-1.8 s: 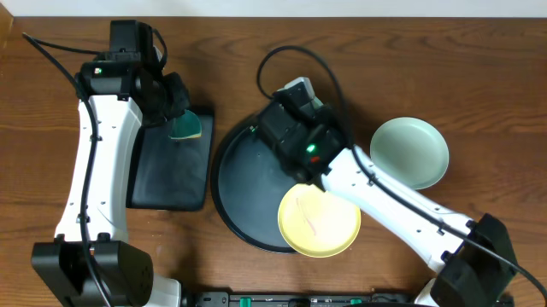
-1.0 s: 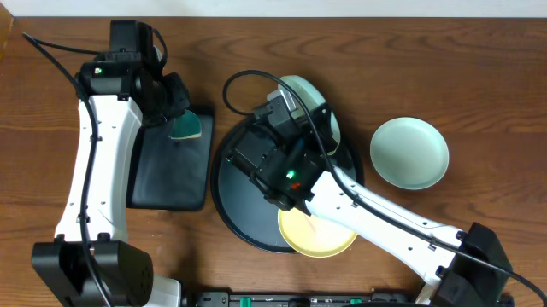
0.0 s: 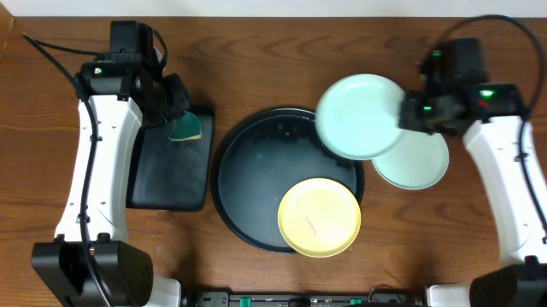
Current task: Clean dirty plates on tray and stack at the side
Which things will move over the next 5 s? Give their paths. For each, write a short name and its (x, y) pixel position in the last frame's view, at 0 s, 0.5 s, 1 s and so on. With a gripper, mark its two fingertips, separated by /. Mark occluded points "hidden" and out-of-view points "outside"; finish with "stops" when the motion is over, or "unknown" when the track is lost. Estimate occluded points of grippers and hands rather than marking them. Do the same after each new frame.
mint green plate: (362, 117) (419, 138) (409, 152) stops
yellow plate: (319, 217) (319, 217) (319, 217) (319, 217) (319, 217) (319, 217) (314, 210) (301, 191) (289, 172) (281, 177) (279, 169)
green and yellow sponge: (185, 125) (185, 128) (186, 127) (186, 127) (186, 127) (186, 127) (186, 127) (186, 127) (186, 127) (196, 128) (224, 135)
left gripper: (175, 120)/(187, 118) (176, 123)/(188, 120) (177, 122)/(189, 119) (177, 122)/(189, 119) (177, 122)/(189, 119) (177, 122)/(189, 119) (177, 122)/(189, 119) (177, 122)/(189, 119) (177, 122)/(189, 119) (186, 123)/(198, 120) (215, 129)/(227, 127)
right gripper: (399, 122)/(401, 116) (448, 148)/(450, 142) (427, 162)/(430, 155) (372, 170)/(377, 156) (351, 201)/(351, 187) (351, 202)/(349, 191) (346, 196)/(343, 187) (333, 181)/(331, 173) (320, 165)/(320, 159) (313, 167)/(314, 161) (310, 165)/(311, 159)

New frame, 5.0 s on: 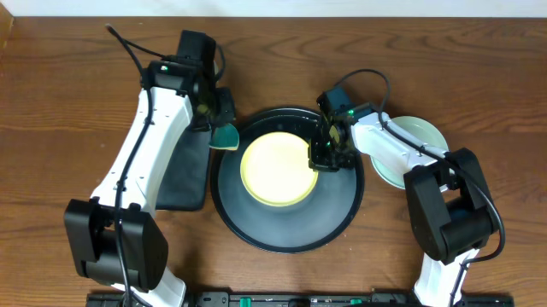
yellow plate: (279, 169) (277, 158) (275, 153) (275, 153) (273, 148) (272, 154) (273, 152) (273, 152) (273, 152) (273, 151) (283, 156)
green and yellow sponge: (224, 135) (245, 140) (256, 153) (279, 159) (272, 145) (268, 163) (279, 151) (273, 149) (267, 148) (251, 141) (206, 132)
left gripper: (215, 129)/(227, 127) (239, 133)/(251, 133) (253, 146)/(264, 147) (275, 153)/(286, 154) (266, 140)/(277, 138) (263, 154)/(274, 156) (273, 145)/(284, 144) (268, 143)/(279, 143) (263, 141)/(274, 141) (246, 133)/(257, 134) (199, 125)/(210, 124)
right gripper: (310, 165)/(311, 159) (308, 158)/(309, 152) (305, 155)/(306, 149) (305, 155)/(306, 149) (303, 153)/(304, 147) (303, 154)/(303, 148) (303, 154)/(303, 148) (303, 154)/(303, 148) (303, 154)/(303, 148) (303, 154)/(303, 148) (310, 158)/(311, 152)

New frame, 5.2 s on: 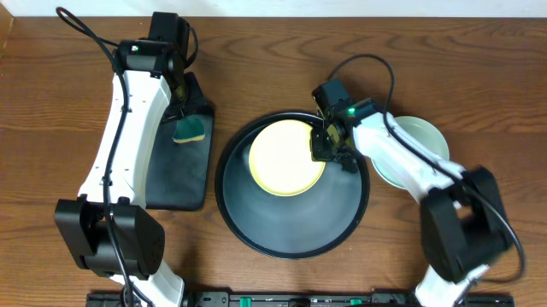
yellow plate: (287, 158) (295, 136) (302, 116) (309, 106) (305, 124) (332, 130) (391, 123) (407, 148) (410, 152) stops
green and yellow sponge: (188, 128) (188, 128) (188, 128) (188, 128) (188, 128) (188, 128) (188, 129) (187, 129) (186, 130) (177, 141) (171, 159)
left gripper: (179, 122)/(191, 119) (179, 122)/(191, 119) (179, 122)/(191, 119) (179, 122)/(191, 119) (179, 122)/(191, 119) (179, 122)/(191, 120) (179, 123)/(191, 120) (179, 123)/(191, 120) (178, 124)/(190, 121) (170, 135)/(182, 133) (161, 149)/(179, 149)
right gripper: (314, 159)/(315, 153) (312, 154)/(317, 149) (319, 139)/(325, 134) (328, 133)/(335, 127) (325, 148)/(331, 143) (357, 149)/(361, 144) (423, 136)/(426, 130) (430, 158)/(433, 152) (429, 152)/(432, 145) (417, 135)/(421, 123) (404, 134)/(409, 120)

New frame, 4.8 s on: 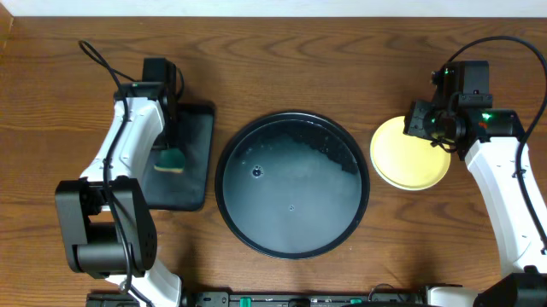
left gripper: (164, 150)/(176, 150) (157, 148)/(184, 148) (142, 142)/(176, 141) (127, 136)/(168, 133) (121, 133)/(165, 130) (121, 133)/(165, 130) (121, 133)/(165, 130) (121, 133)/(165, 130) (119, 136)/(164, 132) (112, 149)/(159, 145) (118, 161)/(161, 154)
right gripper: (404, 134)/(409, 120) (404, 134)/(409, 120) (424, 138)/(428, 106) (443, 143)/(448, 92) (441, 132)/(474, 104) (421, 143)/(478, 143) (407, 165)/(459, 165) (401, 172)/(450, 172) stops

